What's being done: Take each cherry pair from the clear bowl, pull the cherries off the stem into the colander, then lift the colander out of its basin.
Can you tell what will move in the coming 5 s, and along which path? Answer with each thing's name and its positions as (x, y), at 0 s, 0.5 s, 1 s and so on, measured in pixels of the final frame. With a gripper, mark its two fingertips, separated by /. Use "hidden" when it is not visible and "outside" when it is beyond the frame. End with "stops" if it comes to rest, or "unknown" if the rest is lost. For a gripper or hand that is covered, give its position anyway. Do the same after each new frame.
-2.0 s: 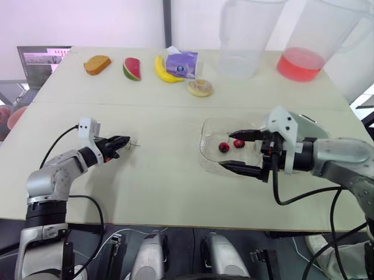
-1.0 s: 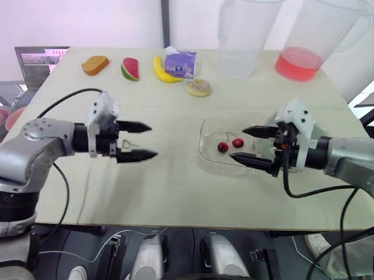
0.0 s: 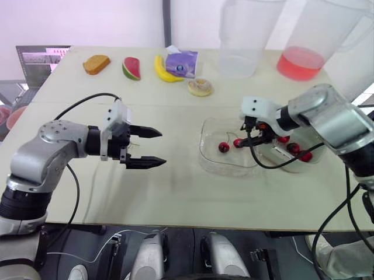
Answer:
red cherry: (238, 143) (239, 143) (240, 141) (234, 132) (221, 126) (213, 128) (211, 128) (211, 128) (207, 127) (194, 133) (190, 136)
red cherry: (224, 147) (225, 146) (225, 145) (216, 137) (199, 128) (193, 132) (191, 133) (193, 135) (190, 134) (175, 135) (169, 135)
green cherry stem: (231, 136) (232, 135) (232, 134) (227, 124) (213, 116) (206, 118) (205, 118) (205, 118) (202, 118) (191, 122) (187, 124)
left gripper: (162, 135)/(167, 161) (165, 136)/(169, 162) (166, 136)/(171, 162) (170, 130)/(175, 154) (185, 108)/(193, 126) (208, 105)/(211, 110) (212, 108)/(214, 109) (210, 109)/(212, 110) (205, 108)/(207, 110) (197, 115)/(198, 117) (195, 118)/(196, 120)
right gripper: (244, 131)/(237, 145) (242, 138)/(242, 149) (241, 137)/(240, 146) (236, 128)/(235, 136) (223, 121)/(220, 131) (215, 123)/(211, 133) (213, 123)/(209, 133) (213, 123)/(209, 133) (215, 116)/(207, 140) (214, 117)/(205, 143) (203, 121)/(193, 141)

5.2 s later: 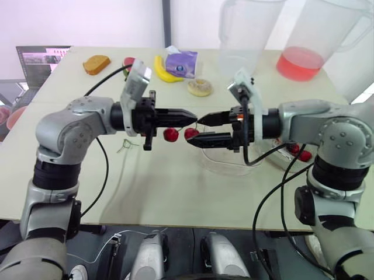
red cherry: (192, 135) (192, 134) (198, 152) (255, 143) (311, 134) (304, 138) (302, 139) hidden hidden hidden hidden
red cherry: (171, 135) (172, 133) (174, 129) (172, 130) (169, 131) (169, 131) (168, 130) (170, 131) (174, 133) (177, 143) (181, 149)
left gripper: (196, 117)/(198, 120) (198, 115)/(199, 117) (199, 110)/(200, 113) (195, 110)/(196, 112) (192, 110)/(193, 111) (191, 109)/(192, 111) (190, 109)/(192, 111) (193, 109)/(194, 111) (196, 110)/(198, 112) stops
right gripper: (197, 121)/(186, 141) (193, 126)/(186, 135) (199, 145)/(193, 153) (255, 138)/(250, 145) (311, 130)/(307, 136) (299, 128)/(298, 140) (273, 108)/(279, 124) (197, 131)/(186, 152) (175, 125)/(163, 143) (177, 137)/(168, 148) (180, 145)/(174, 152)

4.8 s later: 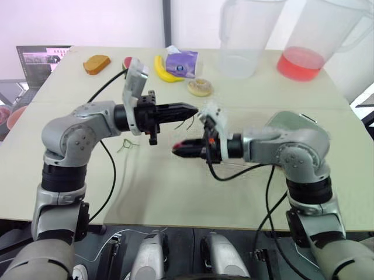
red cherry: (179, 148) (201, 136) (297, 134) (287, 145) (279, 146) (279, 146) hidden hidden hidden hidden hidden
green cherry stem: (186, 121) (182, 122) (174, 129) (174, 133) (174, 133) (173, 134) (147, 134) (120, 142) (121, 145) stops
left gripper: (198, 108)/(199, 111) (192, 110)/(193, 112) (184, 119)/(185, 121) (185, 123)/(186, 125) (185, 123)/(186, 125) (183, 123)/(185, 125) (155, 121)/(157, 124) (124, 131)/(125, 132) (116, 134)/(127, 136) (123, 127)/(138, 137) (145, 122)/(153, 146)
right gripper: (178, 144)/(172, 152) (200, 132)/(195, 139) (295, 131)/(290, 136) (287, 140)/(283, 146) (276, 125)/(286, 142) (255, 130)/(243, 153) (229, 140)/(220, 169) (221, 139)/(213, 169) (221, 140)/(213, 170) (226, 141)/(216, 170) (248, 143)/(235, 168)

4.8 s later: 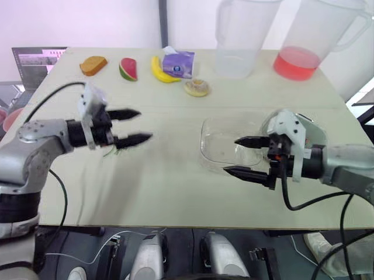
red cherry: hidden (302, 141) (302, 141) hidden hidden hidden (314, 132) (315, 133) hidden hidden hidden
red cherry: hidden (278, 146) (278, 146) (278, 146) (279, 144) (283, 141) (287, 137) (289, 135) hidden hidden hidden
green colander: (293, 141) (293, 141) (293, 141) (293, 141) (294, 139) (294, 135) (297, 133) (299, 131) (286, 115) (262, 88) (255, 100)
left gripper: (141, 113)/(153, 135) (150, 135)/(154, 164) (157, 135)/(161, 165) (160, 135)/(164, 165) (160, 137)/(164, 167) (162, 137)/(165, 167) (163, 137)/(166, 167) (164, 137)/(168, 166) (162, 130)/(169, 157) (158, 120)/(171, 143) (158, 127)/(172, 149)
right gripper: (234, 142)/(223, 169) (269, 145)/(252, 167) (291, 146)/(275, 160) (281, 149)/(273, 158) (281, 149)/(276, 153) (284, 145)/(279, 149) (287, 142)/(283, 146) (289, 140)/(285, 144) (276, 126)/(271, 129) (252, 101)/(247, 104) (242, 107)/(237, 110)

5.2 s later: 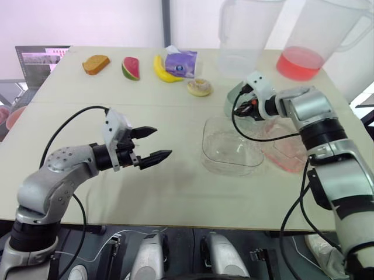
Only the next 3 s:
left gripper: (157, 129)/(172, 151) (157, 132)/(171, 153) (157, 130)/(170, 152) (153, 127)/(166, 151) (148, 126)/(160, 150) (136, 130)/(148, 153) (120, 136)/(132, 157)
right gripper: (238, 109)/(233, 113) (235, 105)/(229, 113) (240, 96)/(227, 115) (255, 107)/(240, 130) (276, 132)/(258, 153) (297, 140)/(277, 158) (320, 147)/(299, 163)

